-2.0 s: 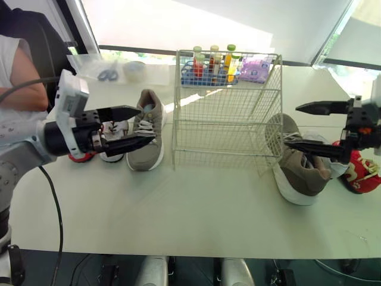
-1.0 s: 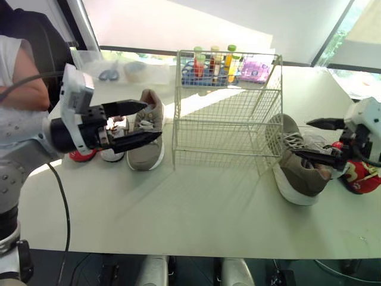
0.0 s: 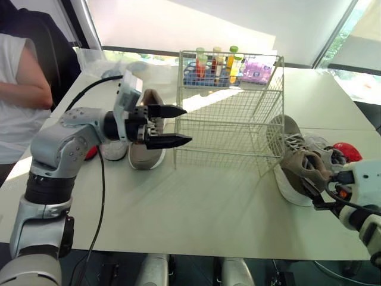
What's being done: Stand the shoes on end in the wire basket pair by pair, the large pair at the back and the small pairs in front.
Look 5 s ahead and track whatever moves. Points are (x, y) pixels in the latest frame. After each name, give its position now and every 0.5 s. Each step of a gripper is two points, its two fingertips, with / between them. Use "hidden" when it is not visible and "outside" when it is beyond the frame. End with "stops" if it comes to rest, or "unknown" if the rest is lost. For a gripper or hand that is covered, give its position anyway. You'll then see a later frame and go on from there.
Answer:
large grey sneaker: (297, 161) (296, 160) (283, 122) (267, 73) (239, 52) (193, 72) (210, 70) (233, 36) (231, 41) (226, 38) (235, 24)
left gripper: (188, 112)/(193, 139) (189, 111)/(194, 140) (180, 91)/(185, 117) (169, 67)/(174, 87) (159, 54)/(164, 66) (149, 57)/(155, 58) (156, 62)/(162, 60) (163, 43)/(168, 38) (164, 53)/(170, 49) (161, 60)/(168, 59) (156, 76)/(172, 90)
right gripper: (320, 169)/(300, 179) (314, 169)/(301, 173) (313, 130)/(302, 135) (313, 82)/(303, 88) (296, 57)/(289, 66) (255, 67)/(249, 80) (305, 32)/(277, 76) (272, 98)/(262, 107) (250, 60)/(237, 57) (248, 38)/(241, 36) (267, 4)/(260, 6)

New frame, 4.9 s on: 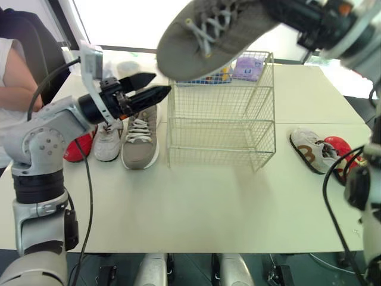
large grey sneaker: (229, 21) (257, 37) (261, 55) (251, 67) (253, 67) (259, 70) stops
large grey sneaker: (145, 130) (145, 130) (145, 130) (145, 130) (145, 130) (145, 130) (147, 120) (156, 69) (165, 19) (183, 15) (202, 22)
left gripper: (157, 75)/(172, 88) (156, 82)/(172, 98) (157, 80)/(174, 97) (151, 81)/(166, 96) (121, 81)/(127, 83) (137, 97)/(142, 98) (143, 107)/(146, 105) outside outside outside outside
right gripper: (266, 0)/(260, 0) (271, 21)/(264, 32) (269, 43)/(256, 64) (284, 37)/(270, 70) (278, 45)/(265, 89) (237, 73)/(225, 120) (235, 75)/(221, 120) (233, 75)/(220, 119) (231, 75)/(219, 119) (237, 77)/(222, 123) (245, 79)/(227, 128)

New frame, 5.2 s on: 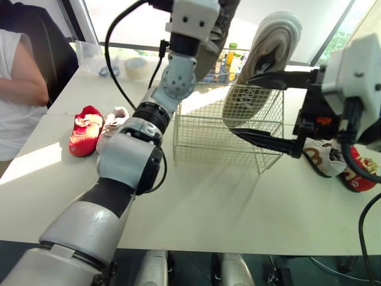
large grey sneaker: (261, 70) (261, 70) (261, 70) (254, 78) (257, 78) stops
large grey sneaker: (210, 25) (199, 24) (208, 26) (209, 30) (210, 30) (209, 44) (207, 61) (209, 72) (209, 73) (208, 73) (205, 73)
left gripper: outside outside (219, 0)/(237, 0) (199, 1)/(214, 0) (193, 1)/(208, 0) (192, 21)/(207, 28) (190, 45)/(206, 63) (176, 59)/(201, 71) (162, 66)/(190, 74) (165, 89)/(179, 107) (178, 108)/(187, 131)
right gripper: (248, 80)/(229, 130) (257, 85)/(237, 134) (264, 95)/(241, 142) (262, 89)/(239, 135) (256, 84)/(233, 131) (252, 82)/(230, 129) (249, 80)/(226, 127) (242, 78)/(224, 124) (259, 75)/(239, 115) (325, 103)/(299, 119) (334, 146)/(317, 153)

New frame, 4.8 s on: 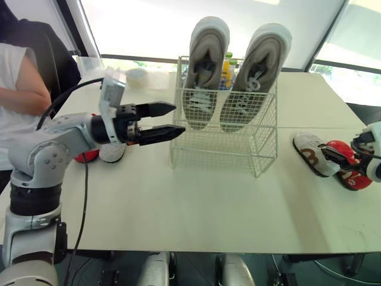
small white shoe: (318, 153) (318, 153) (313, 144) (330, 15) (234, 60) (207, 71) (210, 71) (216, 56) (218, 45) (247, 56) (259, 92)
left gripper: (177, 107)/(186, 129) (179, 111)/(189, 134) (179, 106)/(192, 130) (176, 78)/(187, 91) (177, 68)/(188, 78) (181, 69)/(188, 71) (180, 70)/(186, 70) (185, 60)/(191, 58) (187, 53)/(193, 50) (172, 82)/(182, 89) (167, 95)/(180, 107)
right gripper: (339, 145)/(320, 148) (326, 149)/(313, 161) (320, 145)/(313, 152) (341, 15)/(333, 25) (261, 62)/(252, 79) (238, 74)/(229, 92) (264, 74)/(245, 108) (246, 59)/(233, 68) (235, 48)/(226, 45) (260, 52)/(253, 58) (268, 86)/(261, 96)

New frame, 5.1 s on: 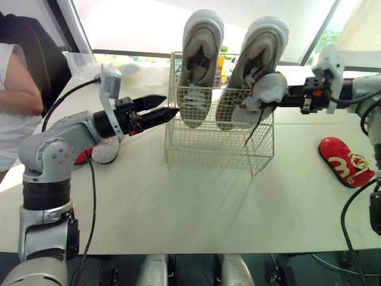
large grey sneaker: (199, 69) (201, 69) (202, 69) (203, 69) (204, 69) (206, 69) (206, 69) (206, 69) (206, 69) (209, 69) (210, 69)
small white shoe: (260, 100) (255, 106) (251, 112) (246, 117) stops
small white shoe: (112, 138) (112, 138) (112, 138) (112, 138) (114, 137) (115, 137) (126, 131) (148, 93) (169, 56) (197, 57) (205, 81)
left gripper: (167, 97)/(180, 109) (149, 102)/(160, 110) (131, 107)/(140, 111) (113, 111)/(120, 111) (117, 117)/(124, 116) (121, 123)/(127, 121) (130, 116)/(138, 117) (139, 69)/(151, 73) (148, 22)/(163, 29) (182, 22)/(191, 43) (196, 56)/(202, 77)
right gripper: (268, 94)/(261, 104) (261, 89)/(254, 112) (254, 83)/(247, 120) (247, 77)/(240, 128) (247, 79)/(239, 127) (247, 80)/(238, 125) (246, 80)/(237, 124) stops

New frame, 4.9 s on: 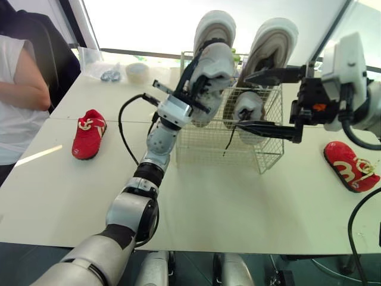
small white shoe: (207, 80) (197, 83) (205, 83) (207, 85) (200, 102) (197, 110) (196, 111) (191, 112) stops
small red shoe: (349, 166) (349, 166) (349, 166) (349, 166) (349, 166) (349, 166) (349, 166) (347, 164) (345, 163) (344, 161) (332, 95)
left gripper: (199, 55)/(204, 77) (183, 58)/(191, 77) (199, 58)/(205, 80) (199, 61)/(205, 80) (174, 73)/(197, 93) (170, 93)/(195, 105) (158, 95)/(177, 107) (167, 113)/(180, 132) (170, 118)/(183, 140) (171, 118)/(185, 141) (173, 102)/(187, 123)
right gripper: (244, 79)/(233, 124) (249, 74)/(238, 121) (248, 74)/(237, 122) (249, 74)/(237, 123) (248, 75)/(236, 122) (244, 77)/(232, 123) (311, 87)/(288, 115) (360, 135)/(338, 148) (360, 152)/(340, 164) (353, 158)/(338, 168) (336, 100)/(325, 107)

